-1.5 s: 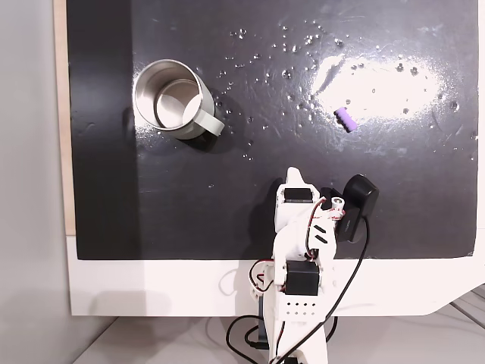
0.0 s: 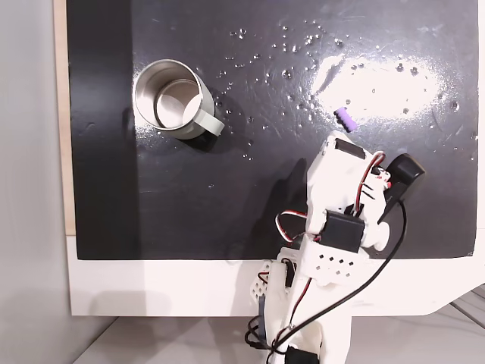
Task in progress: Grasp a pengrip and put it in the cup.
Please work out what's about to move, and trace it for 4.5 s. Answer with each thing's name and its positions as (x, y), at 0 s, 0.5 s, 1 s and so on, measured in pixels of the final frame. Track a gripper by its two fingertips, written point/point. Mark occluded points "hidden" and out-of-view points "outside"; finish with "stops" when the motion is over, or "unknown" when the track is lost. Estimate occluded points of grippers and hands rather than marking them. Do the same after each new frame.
purple pen grip: (346, 119) (346, 119) hidden hidden hidden (333, 115) hidden hidden hidden hidden
gripper: (331, 143)/(331, 143) (344, 126)/(345, 126) (343, 129)/(362, 110) (340, 131)/(358, 112) (338, 135)/(347, 126) (338, 135)/(339, 135) (320, 119)/(320, 118) (239, 102)/(239, 101) (197, 99)/(196, 99) (187, 98)/(186, 95)

